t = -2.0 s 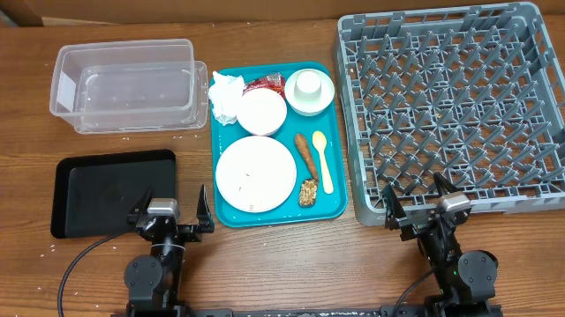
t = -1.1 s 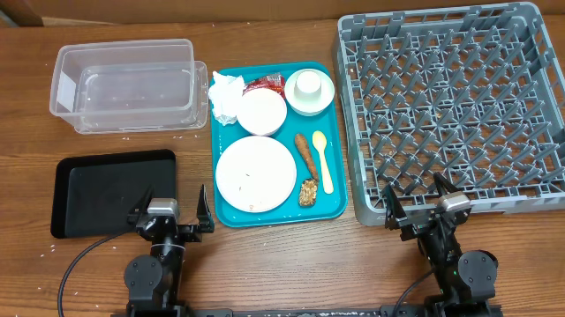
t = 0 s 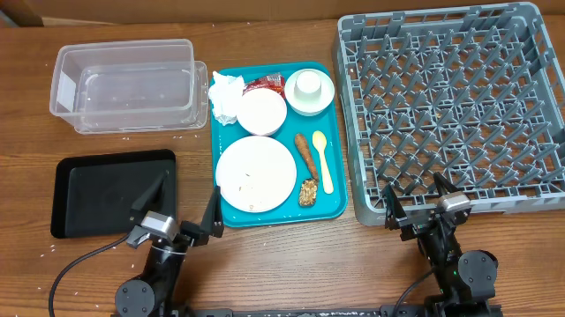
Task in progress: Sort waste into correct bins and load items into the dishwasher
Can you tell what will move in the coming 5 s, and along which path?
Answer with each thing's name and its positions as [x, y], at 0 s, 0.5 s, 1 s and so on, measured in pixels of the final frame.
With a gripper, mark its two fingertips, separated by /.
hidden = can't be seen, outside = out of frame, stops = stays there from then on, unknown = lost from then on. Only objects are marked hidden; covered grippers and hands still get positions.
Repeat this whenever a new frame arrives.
large white plate: [256, 173] [256, 173] [256, 173] [256, 173] [256, 173] [256, 173] [256, 173] [252, 173] [245, 166] [246, 163] [253, 143]
white rice: [254, 179] [254, 179] [254, 179] [254, 179] [254, 179] [254, 179] [254, 179] [252, 179] [245, 171] [245, 168] [252, 147]
brown crumbly food piece: [308, 193] [308, 193] [308, 193] [308, 193] [308, 193] [308, 193] [308, 193] [306, 193] [302, 195] [297, 198] [297, 198]
robot's left gripper: [167, 171]/[215, 185] [165, 134]/[217, 150] [245, 62]/[273, 81] [271, 93]/[316, 111] [270, 158]/[306, 166] [274, 172]/[302, 176] [275, 166]/[297, 169] [281, 168]/[291, 169] [283, 172]/[283, 173] [282, 171]/[282, 171] [290, 152]/[290, 152]

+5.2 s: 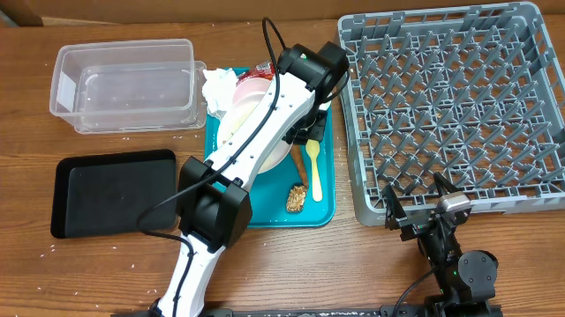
large white plate: [256, 135] [249, 125] [234, 117] [188, 116] [145, 122] [122, 150] [113, 166] [117, 174] [123, 170] [128, 166] [137, 167]
white rice: [254, 139] [247, 130] [232, 123] [186, 124] [145, 131] [124, 160] [115, 177] [120, 189] [126, 189] [131, 192] [130, 202]
robot's left gripper: [292, 141]/[293, 141] [288, 135]/[288, 135] [274, 120]/[275, 120] [226, 103]/[227, 103] [187, 113]/[187, 113] [163, 123]/[163, 123] [147, 136]/[148, 136] [147, 141]/[147, 141] [144, 139]/[145, 138] [148, 134]/[148, 134] [146, 141]/[146, 140]

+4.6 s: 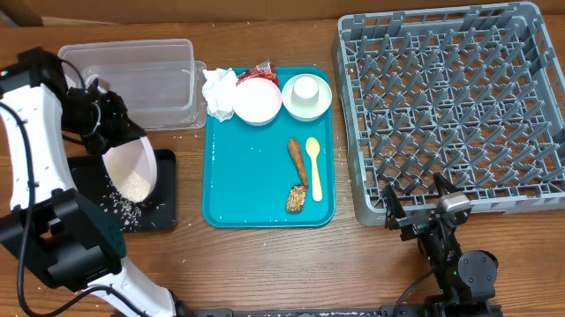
large white plate: [129, 165] [139, 168] [131, 165] [123, 162] [117, 158] [116, 157] [146, 151] [245, 131] [250, 150] [246, 167] [245, 171]
white rice: [132, 193] [130, 204] stops
robot's left gripper: [144, 135]/[144, 134] [147, 140]/[147, 140] [132, 139]/[132, 139] [117, 139]/[117, 139] [113, 134]/[113, 134] [103, 131]/[103, 131] [136, 134]/[136, 134] [272, 123]/[272, 123] [285, 152]/[285, 152] [278, 172]/[285, 173] [282, 172]/[305, 181]

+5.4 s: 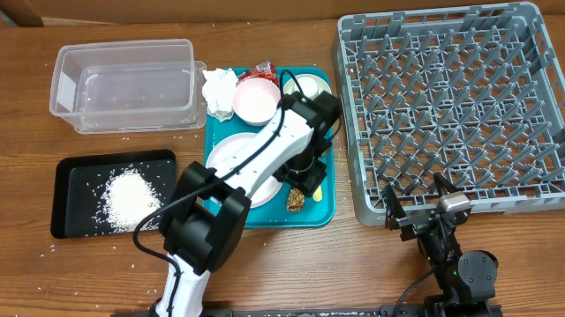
brown crumbly food piece: [297, 198] [297, 198] [296, 198] [297, 188] [235, 162] [146, 172] hidden [104, 172] stops
robot's left gripper: [284, 182]/[307, 195] [290, 191]/[313, 207] [283, 199]/[304, 213] [287, 200]/[298, 207] [231, 162]/[243, 164] [132, 170]/[146, 162] [120, 171]/[136, 160] [228, 122]/[252, 118] [287, 133]/[320, 131] [297, 140]/[331, 138] [303, 145]/[338, 143]

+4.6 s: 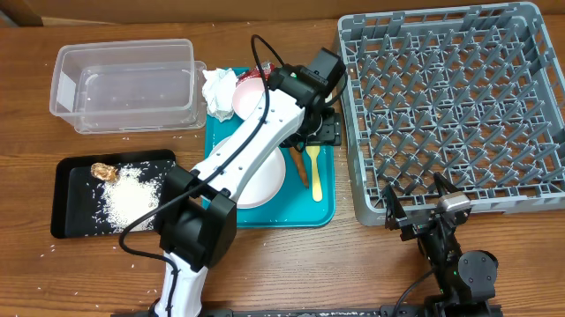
robot's left gripper: [298, 143]/[332, 141] [308, 146]/[342, 145] [319, 143]/[354, 145] [302, 148]/[337, 146] [291, 161]/[322, 156] [287, 152]/[317, 144] [289, 158]/[317, 151] [293, 157]/[313, 152] stops

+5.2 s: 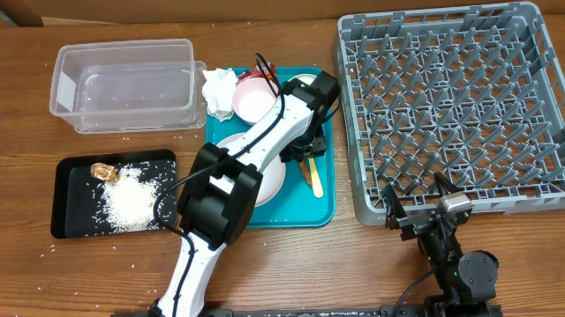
carrot: [302, 162] [302, 162] [302, 163] [285, 145] [224, 124] [144, 121] [120, 151] [124, 169] [129, 187] stops
robot's left gripper: [289, 159]/[308, 155] [292, 159]/[306, 156] [295, 158]/[303, 156] [292, 139]/[301, 137] [213, 117]/[220, 113] [136, 119]/[143, 114] [111, 150]/[117, 144] [116, 172]/[122, 166] [115, 189]/[125, 178] [111, 191]/[123, 176] [106, 121]/[128, 97]

